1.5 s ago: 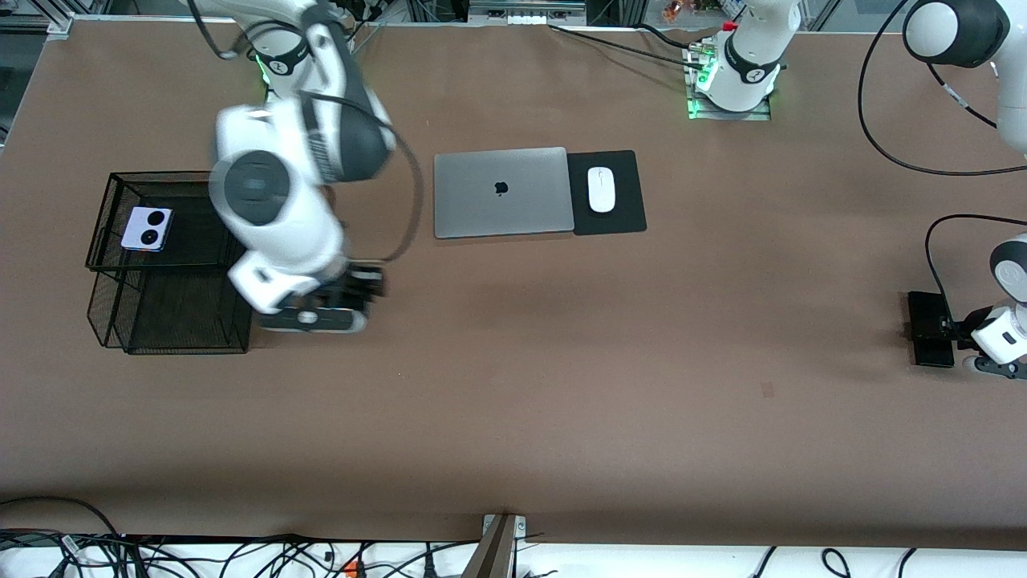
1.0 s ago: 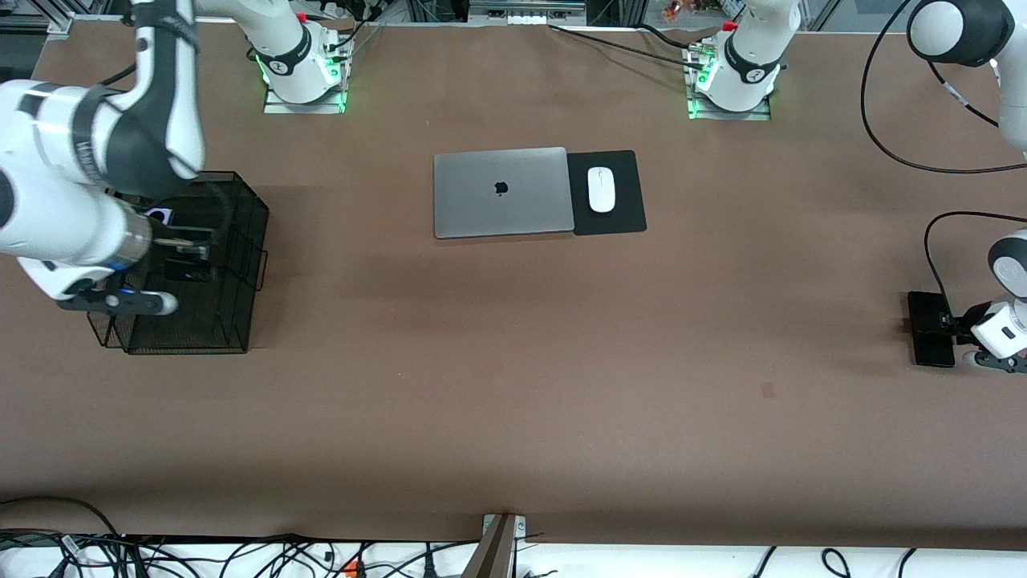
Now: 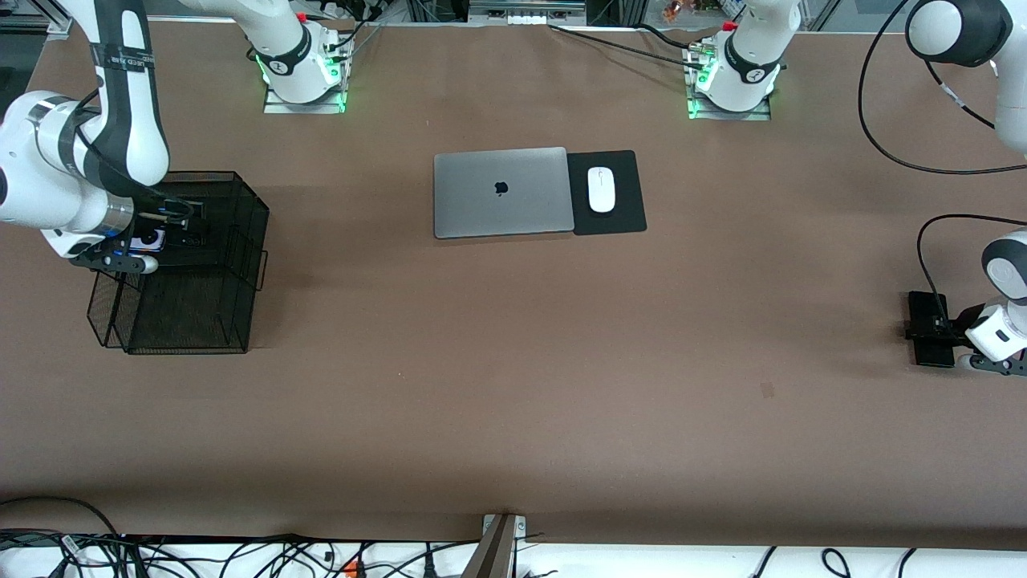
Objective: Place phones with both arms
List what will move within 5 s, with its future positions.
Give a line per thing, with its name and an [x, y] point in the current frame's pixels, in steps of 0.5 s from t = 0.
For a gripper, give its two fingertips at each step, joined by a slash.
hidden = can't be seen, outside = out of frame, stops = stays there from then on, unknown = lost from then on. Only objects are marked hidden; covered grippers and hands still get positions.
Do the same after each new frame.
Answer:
long black smartphone: [931, 329] [931, 329] [931, 329] [931, 329] [929, 331] [924, 340] [895, 356] [827, 374] [742, 369] [652, 349] [593, 325]
robot's left gripper: [908, 336]/[950, 342] [913, 334]/[955, 340] [911, 336]/[953, 341] [914, 337]/[949, 341] [913, 338]/[947, 342] [911, 344]/[947, 349] [880, 371]/[918, 377] [815, 388]/[853, 392] [724, 383]/[760, 382] [634, 360]/[670, 355] [576, 333]/[611, 332]
robot's right gripper: [169, 224]/[205, 229] [175, 222]/[211, 227] [175, 223]/[210, 228] [165, 225]/[208, 231] [134, 229]/[183, 234] [123, 236]/[176, 243] stops

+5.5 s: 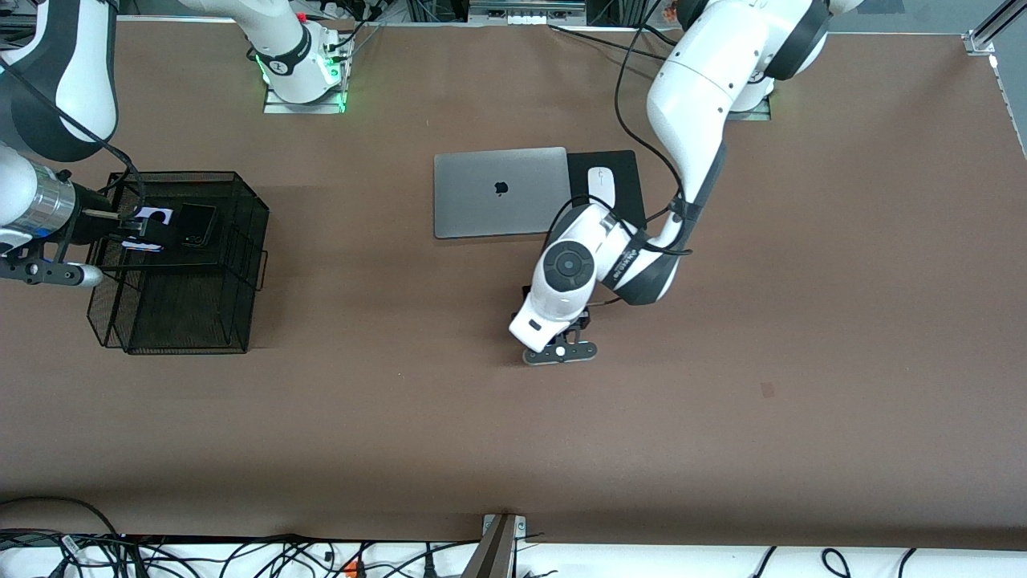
long black smartphone: [541, 323] [533, 326] [526, 330] [521, 332] [525, 331] stops
robot's left gripper: [526, 332]/[561, 328] [504, 345]/[538, 342] [499, 341]/[534, 339] [497, 336]/[538, 332] [534, 328]/[578, 325] [630, 344]/[680, 347] [751, 361]/[807, 370] [831, 338]/[894, 345] [860, 253]/[929, 262] [853, 229]/[924, 240] [843, 210]/[912, 222]
robot's right gripper: [124, 237]/[176, 244] [124, 237]/[176, 244] [124, 237]/[176, 243] [124, 237]/[176, 243] [124, 237]/[176, 243] [161, 246]/[214, 247] [352, 278]/[406, 267] [477, 315]/[524, 302] [501, 333]/[545, 321] stops

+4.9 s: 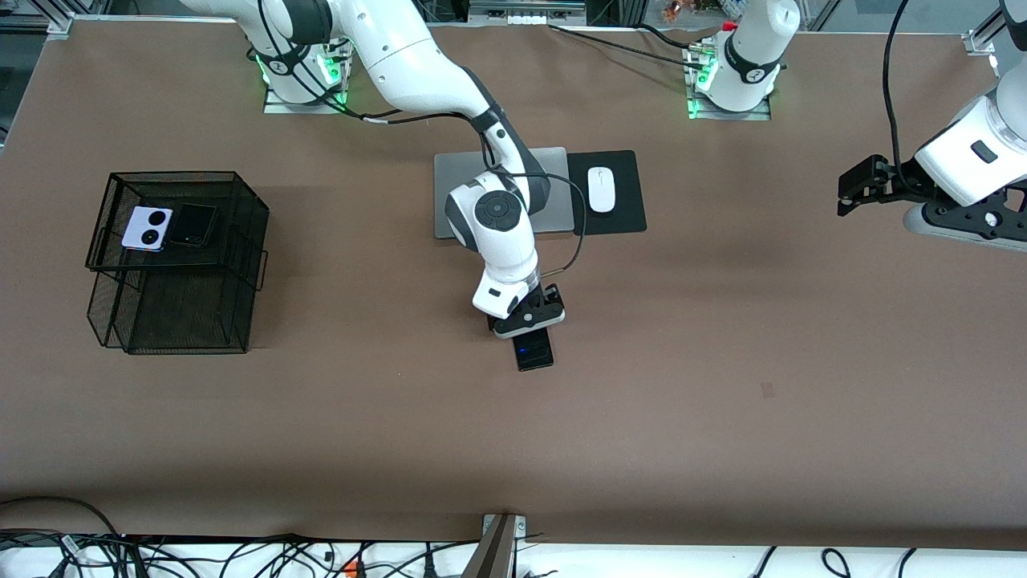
long black smartphone: [530, 331] [530, 331] [530, 331] [530, 331] [530, 334] [521, 336] [484, 333] [347, 320] [188, 307] [147, 318] [132, 328]
robot's left gripper: [842, 211]/[910, 223] [864, 208]/[935, 221] [864, 208]/[934, 218] [864, 202]/[934, 213] stops
robot's right gripper: [508, 334]/[548, 322] [507, 335]/[547, 323] [505, 335]/[545, 323] [506, 336]/[545, 324] [509, 338]/[543, 327] [511, 338]/[543, 328] [473, 334]/[511, 325] [316, 311]/[363, 305] [193, 287]/[239, 285] [119, 312]/[166, 306] [107, 322]/[154, 318]

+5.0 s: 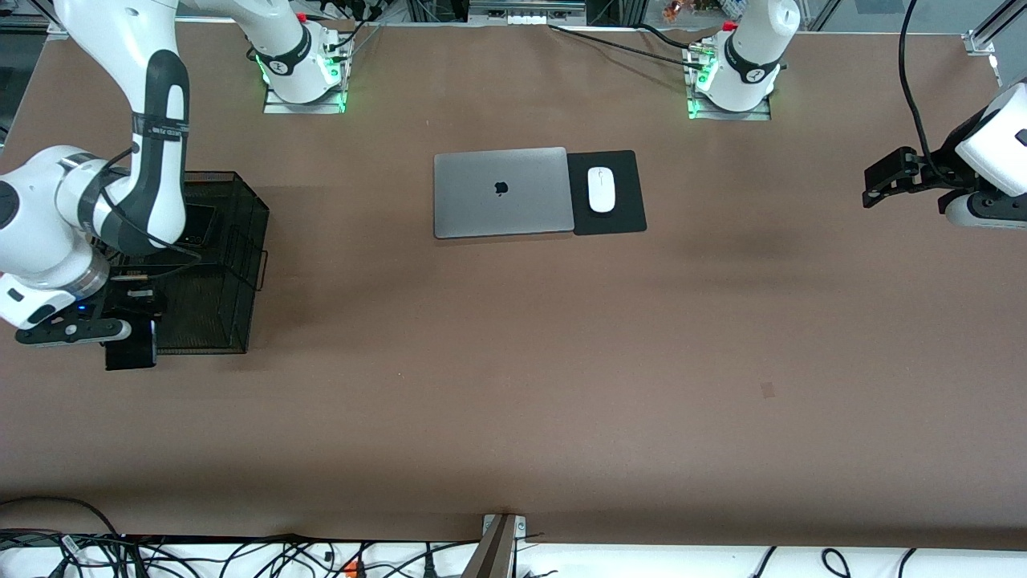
long black smartphone: [132, 328] [151, 326] [165, 323] [171, 321] [178, 318] [181, 313] stops
robot's right gripper: [106, 322]/[153, 318] [132, 319]/[174, 318] [146, 317]/[185, 317] [156, 315]/[193, 315] [160, 312]/[197, 312] [163, 305]/[199, 305] [167, 300]/[203, 301] [160, 306]/[203, 305] [137, 322]/[183, 319] [135, 305]/[180, 304] [142, 254]/[188, 265]

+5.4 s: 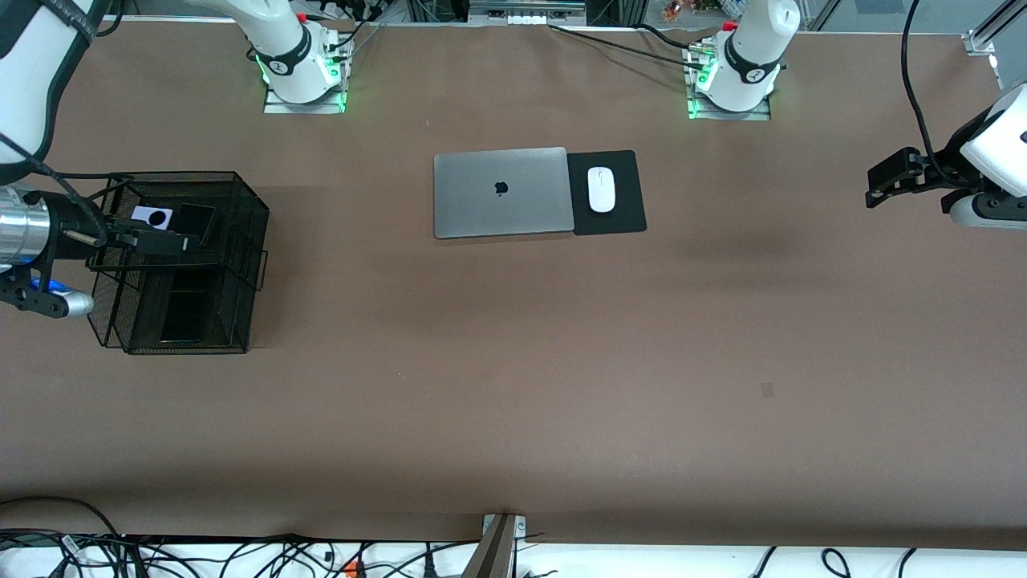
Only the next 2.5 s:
robot's right gripper: [147, 228]/[194, 242] [155, 222]/[203, 238] [144, 204]/[202, 216] [111, 199]/[171, 210] [111, 221]/[170, 231] [108, 231]/[167, 241]

